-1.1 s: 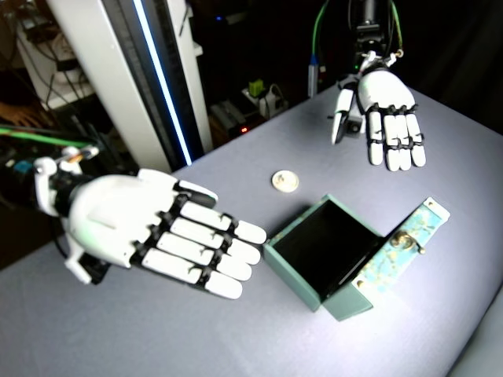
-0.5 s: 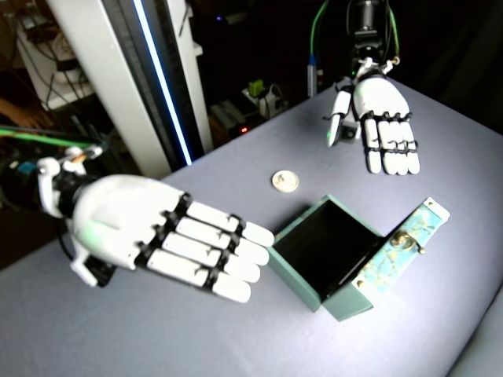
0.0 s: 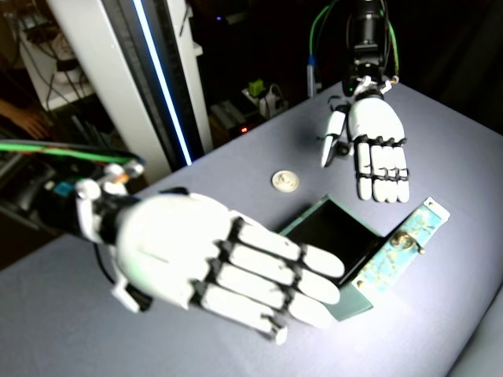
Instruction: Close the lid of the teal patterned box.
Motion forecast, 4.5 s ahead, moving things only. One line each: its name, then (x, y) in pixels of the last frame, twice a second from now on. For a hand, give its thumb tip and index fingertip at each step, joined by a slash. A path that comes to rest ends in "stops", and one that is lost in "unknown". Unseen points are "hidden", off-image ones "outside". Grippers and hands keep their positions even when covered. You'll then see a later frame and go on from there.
teal patterned box lid: (386, 260) (386, 260) (386, 260) (377, 251) (354, 242) (340, 239) (337, 239) (336, 239) stops
left robot hand: (256, 234)/(343, 269) (327, 243)/(428, 301) (347, 241)/(440, 296) (345, 230)/(407, 272) (332, 206)/(379, 241) (299, 188)/(362, 212) (272, 176)/(337, 192) (256, 164)/(315, 177) (240, 156)/(303, 166) (222, 147)/(281, 148)
right robot hand: (324, 167)/(365, 200) (314, 178)/(343, 213) (311, 185)/(335, 221) (314, 186)/(340, 217) (316, 186)/(342, 213) (315, 181)/(342, 202) (315, 174)/(342, 192) (318, 172)/(341, 187) (324, 170)/(339, 182) (329, 145)/(359, 170)

